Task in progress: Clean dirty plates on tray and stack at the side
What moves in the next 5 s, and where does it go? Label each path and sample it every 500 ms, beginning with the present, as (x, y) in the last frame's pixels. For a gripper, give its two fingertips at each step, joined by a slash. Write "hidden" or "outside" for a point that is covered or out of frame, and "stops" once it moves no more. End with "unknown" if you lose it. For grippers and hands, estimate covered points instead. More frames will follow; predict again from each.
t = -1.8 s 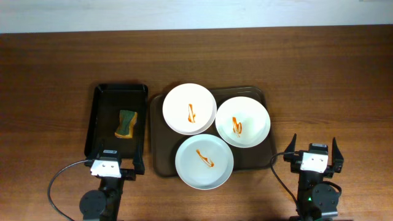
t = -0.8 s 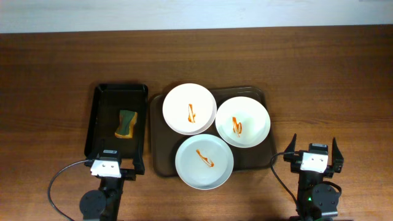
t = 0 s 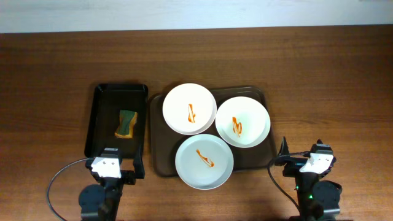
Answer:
green and yellow sponge: (126, 124) (126, 124) (126, 124) (126, 124) (125, 124) (127, 127) (123, 112) (118, 93) (112, 74) (132, 115) (148, 122)
robot's left gripper: (107, 145)/(139, 147) (107, 144)/(139, 143) (113, 123)/(135, 121) (122, 126)/(133, 124) (126, 127)/(126, 127) (129, 128)/(129, 128) (130, 126)/(130, 126) (129, 122)/(129, 122) (111, 84)/(111, 84) (129, 116)/(129, 116) (144, 132)/(144, 132)
robot's right gripper: (284, 138)/(317, 141) (265, 139)/(294, 140) (249, 147)/(272, 147) (248, 147)/(272, 147) (249, 150)/(270, 152) (248, 153)/(267, 155) (230, 159)/(237, 158) (232, 158)/(232, 158) stops

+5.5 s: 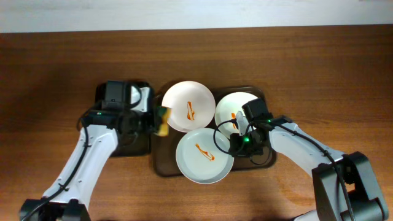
green and yellow sponge: (161, 121) (204, 145) (210, 150) (216, 155) (200, 146) (184, 137) (169, 128) (149, 122) (149, 122) (150, 120) (159, 111)
pale blue plate: (204, 156) (204, 156) (205, 156) (205, 156) (208, 154) (210, 152) (212, 150) (232, 123) (246, 104) (291, 94) (295, 102)
robot's left gripper: (161, 122)/(161, 122) (205, 145)/(205, 145) (215, 147)/(215, 147) (216, 156)/(216, 156) (216, 161)/(216, 161) (194, 149)/(194, 149) (168, 129)/(168, 129) (146, 124)/(146, 124) stops
robot's right gripper: (230, 153)/(230, 153) (230, 153)/(230, 153) (230, 153)/(230, 153) (230, 153)/(231, 153) (231, 153)/(231, 153) (231, 153)/(231, 153) (239, 146)/(240, 146) (250, 120)/(250, 120) (260, 113)/(260, 113) (331, 112)/(331, 112) (320, 114)/(329, 122)

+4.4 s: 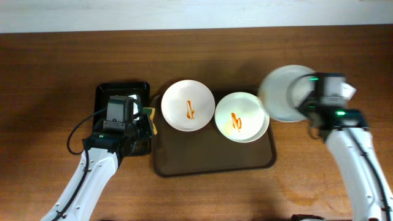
green and yellow sponge: (149, 122) (158, 113) (167, 104) (175, 99) (183, 105) (190, 111) (185, 111) (166, 106) (161, 107) (168, 111) (159, 113)
pale blue plate: (290, 93) (295, 101) (300, 108) (303, 114) stops
pale pink plate: (188, 106) (188, 106) (188, 106) (188, 106) (187, 107) (186, 108) (186, 108) (186, 108) (187, 111) (188, 114) (193, 113)
robot's left gripper: (146, 124)/(146, 124) (147, 122)/(147, 122) (153, 110)/(153, 110) (174, 103)/(174, 103) (174, 109)/(174, 109) (197, 113)/(197, 113) (191, 113)/(191, 113) (173, 106)/(173, 106) (165, 108)/(165, 108) (177, 119)/(177, 119) (159, 105)/(159, 105)
robot's right gripper: (321, 108)/(321, 109) (323, 119)/(332, 127) (238, 84)/(251, 82) (210, 92)/(219, 90) (210, 100)/(210, 100) (209, 102)/(209, 102) (209, 102)/(210, 102) (210, 104)/(210, 104) (214, 105)/(214, 105) (215, 112)/(215, 112) (215, 112)/(215, 112)

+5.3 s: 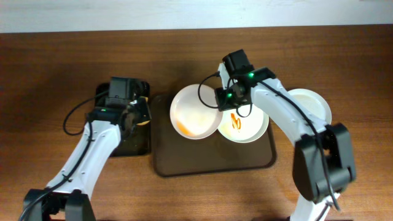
green and yellow sponge: (142, 112) (130, 117) (130, 118) (130, 118) (130, 118) (130, 118) (138, 120) (177, 126) (215, 133) (206, 124) (185, 111)
pale pink plate: (196, 112) (199, 110) (251, 97) (302, 83) (300, 106) (305, 113) stops
pale green plate: (242, 117) (241, 117) (241, 117) (241, 117) (241, 117) (240, 117) (237, 118) (225, 123) (213, 129) (210, 130) (209, 130)
robot's left gripper: (140, 112)/(140, 112) (128, 117)/(128, 117) (128, 118)/(128, 118) (128, 118)/(128, 118) (128, 119)/(128, 119) (128, 119)/(128, 119) (130, 119)/(130, 119) (181, 118)/(181, 118) (219, 132)/(219, 132) (208, 132)/(208, 132) (177, 108)/(177, 108)
robot's right gripper: (222, 103)/(222, 103) (214, 98)/(214, 98) (220, 91)/(220, 91) (333, 92)/(333, 92) (325, 107)/(335, 113) (264, 122)/(272, 124) (255, 135)/(255, 135) (235, 135)/(236, 135) stops

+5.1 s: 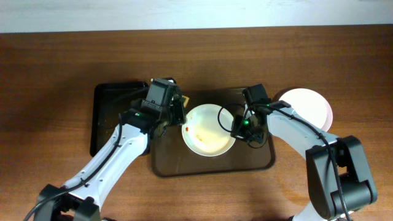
green and yellow sponge: (181, 108) (202, 127) (185, 112) (196, 129) (196, 125) (160, 114) (123, 115) (122, 122) (122, 128) (121, 131) (121, 133)
pale green plate: (209, 130) (208, 130) (208, 130) (208, 130) (207, 129) (208, 131) (235, 110) (235, 110) (234, 110) (240, 106) (250, 99)
robot's left gripper: (179, 111)/(179, 111) (200, 132)/(200, 132) (178, 109)/(178, 109) (197, 128)/(197, 128) (185, 115)/(185, 115) (158, 112)/(158, 112) (123, 116)/(123, 116) (129, 126)/(129, 126) (125, 128)/(125, 128) (120, 146)/(114, 118) (104, 108)/(126, 125)
robot's right gripper: (235, 137)/(235, 137) (235, 137)/(235, 137) (234, 138)/(234, 138) (234, 138)/(234, 138) (233, 138)/(233, 138) (234, 135)/(234, 135) (259, 104)/(259, 104) (259, 103)/(259, 103) (258, 104)/(258, 104) (257, 105)/(257, 105) (254, 105)/(255, 105)

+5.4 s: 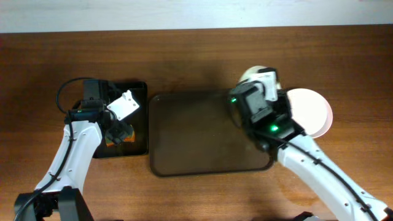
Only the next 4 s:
green and yellow sponge: (120, 135) (120, 135) (123, 136) (125, 122) (125, 117) stops
pale green plate: (259, 93) (303, 113) stops
robot's left gripper: (105, 109)/(125, 131) (109, 108)/(125, 133) (118, 131)/(123, 141) (118, 116)/(118, 116) (113, 117)/(128, 112) (113, 153)/(142, 149) (98, 149)/(133, 147) stops
robot's right gripper: (282, 92)/(282, 92) (318, 115)/(321, 117) (306, 118)/(309, 120) (307, 118)/(309, 120) (294, 117)/(298, 119) (269, 122)/(299, 123) (276, 137)/(309, 135) (282, 133)/(317, 127) (271, 139)/(303, 135)

